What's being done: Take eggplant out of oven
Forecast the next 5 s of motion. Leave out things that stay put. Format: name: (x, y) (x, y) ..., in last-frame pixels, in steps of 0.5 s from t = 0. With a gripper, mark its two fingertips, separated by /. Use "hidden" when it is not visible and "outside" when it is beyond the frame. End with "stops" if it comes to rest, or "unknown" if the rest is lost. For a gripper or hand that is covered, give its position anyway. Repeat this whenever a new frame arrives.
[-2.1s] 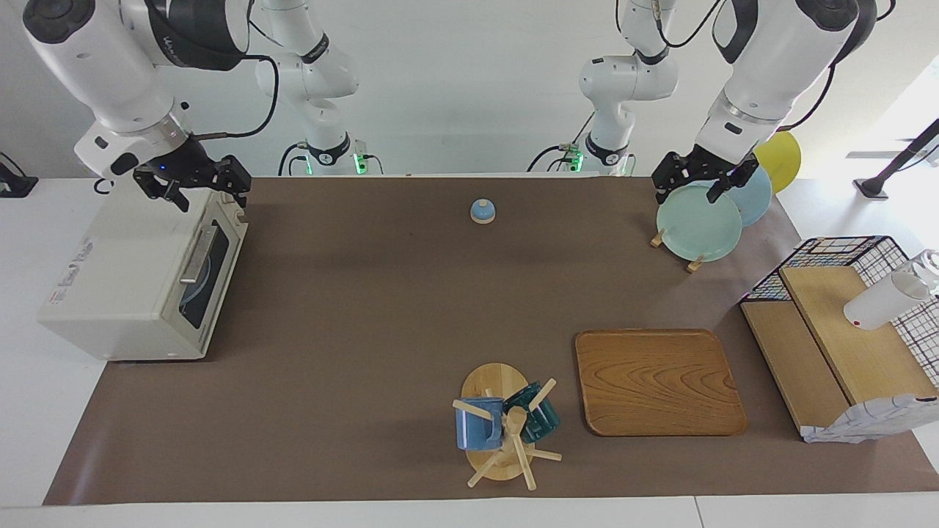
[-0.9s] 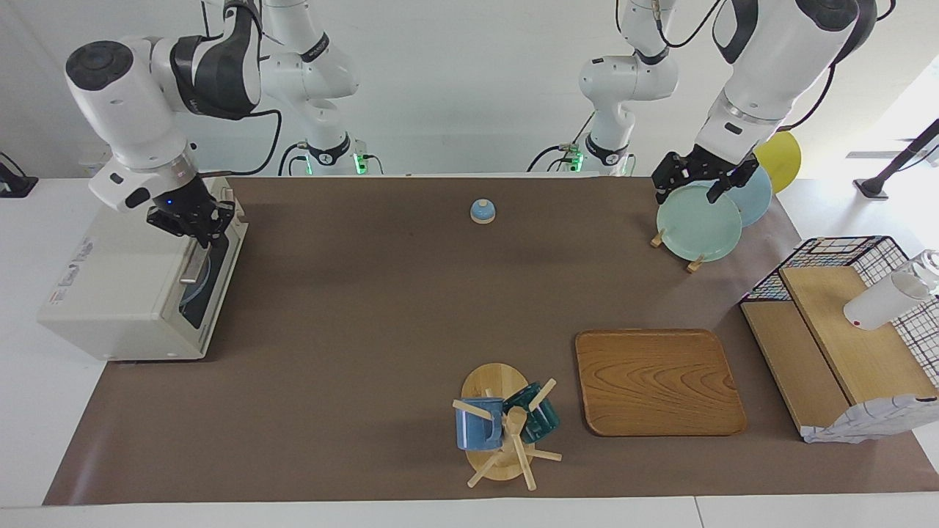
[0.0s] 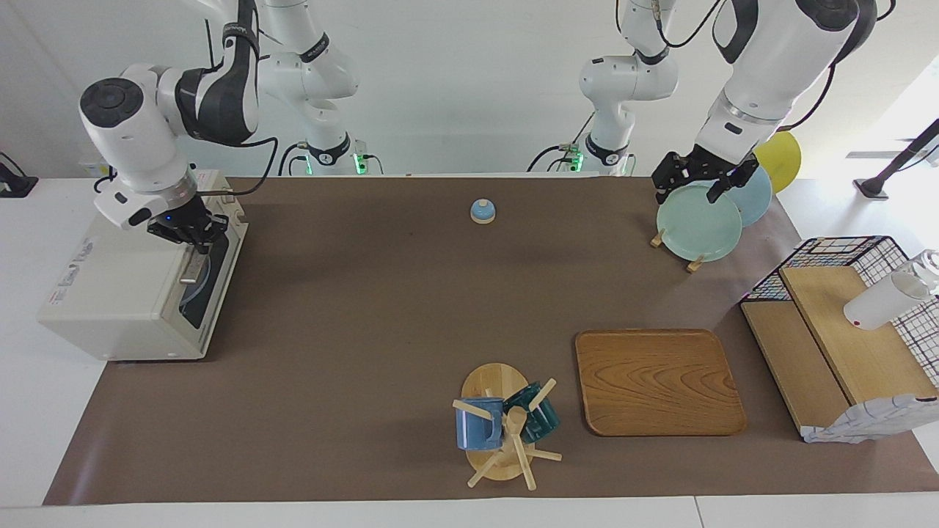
oven door with glass window: (207, 273) (208, 273) (220, 275) (239, 284) (253, 294) stops
light blue plate: (205, 277) (205, 277) (205, 277) (205, 277) (205, 277) (205, 277) (205, 277) (205, 277) (205, 277) (204, 283) (264, 291)
dark purple eggplant: hidden hidden hidden (185, 286) (194, 285) (199, 285) (200, 285) (200, 285) (200, 285) (206, 286) (243, 297)
robot's right gripper: (201, 250)/(202, 250) (200, 251)/(200, 251) (231, 262)/(231, 262) (276, 291)/(276, 291) (293, 311)/(294, 311) (307, 314)/(307, 314) (278, 291)/(291, 292) (252, 282)/(268, 283) (241, 283)/(256, 283) (248, 284)/(251, 284) (310, 280)/(311, 280)

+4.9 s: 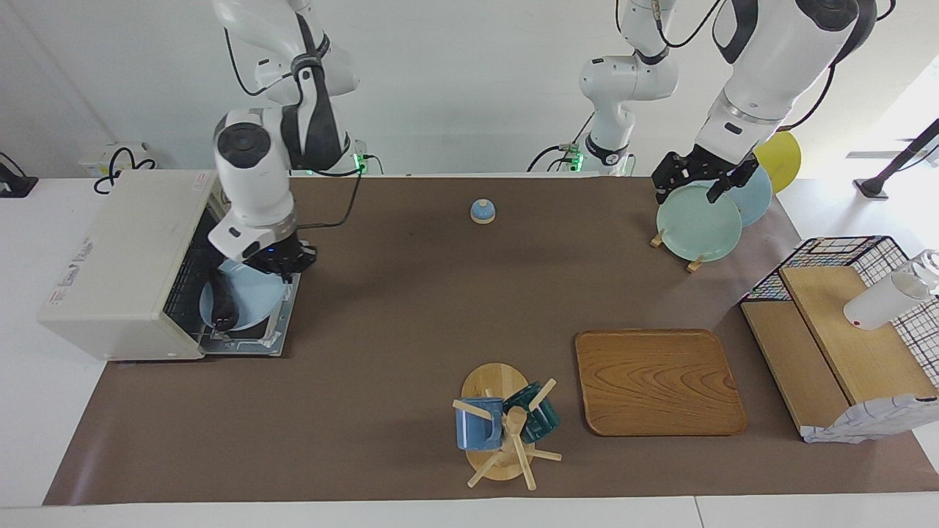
oven door with glass window: (255, 296) (255, 296) (255, 296) (255, 296) (255, 296) (255, 296) (255, 296) (254, 295) (235, 280) (214, 273) (207, 273)
light blue plate: (244, 293) (389, 277) (453, 295) stops
dark purple eggplant: (222, 299) (378, 283) (442, 299) (460, 294) (456, 293) (442, 293) stops
robot's left gripper: (663, 201)/(710, 199) (663, 201)/(710, 199) (662, 201)/(710, 199) (663, 201)/(710, 199) (662, 201)/(710, 199) (621, 213)/(669, 210) (500, 260)/(542, 263) (439, 284)/(479, 290) (427, 289)/(465, 296) (428, 293)/(463, 299) (439, 300)/(454, 302)
robot's right gripper: (288, 281)/(290, 281) (435, 272)/(436, 272) (491, 292)/(492, 292) (489, 289)/(499, 290) (417, 292)/(423, 293) (329, 301)/(332, 302) (301, 304)/(305, 305) (294, 306)/(297, 306) (264, 281)/(268, 282) (219, 263)/(223, 264) (208, 243)/(213, 244)

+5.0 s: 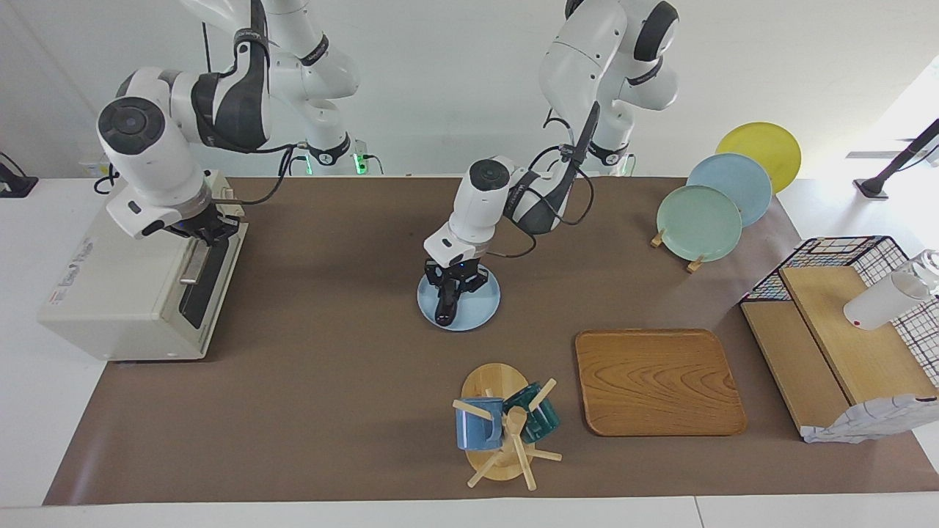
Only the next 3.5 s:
dark purple eggplant: (448, 295) (485, 301) (555, 317) (664, 368) (665, 385) stops
robot's left gripper: (439, 300)/(454, 302) (481, 304)/(498, 305) (625, 335)/(642, 335) (660, 384)/(677, 383) (654, 384)/(681, 384) (679, 359)/(725, 356) (704, 229)/(753, 225) (684, 200)/(731, 195)
robot's right gripper: (208, 243)/(213, 244) (233, 234)/(244, 234) (218, 230)/(267, 229) (216, 223)/(266, 220) (202, 225)/(253, 223) (196, 223)/(249, 220) stops

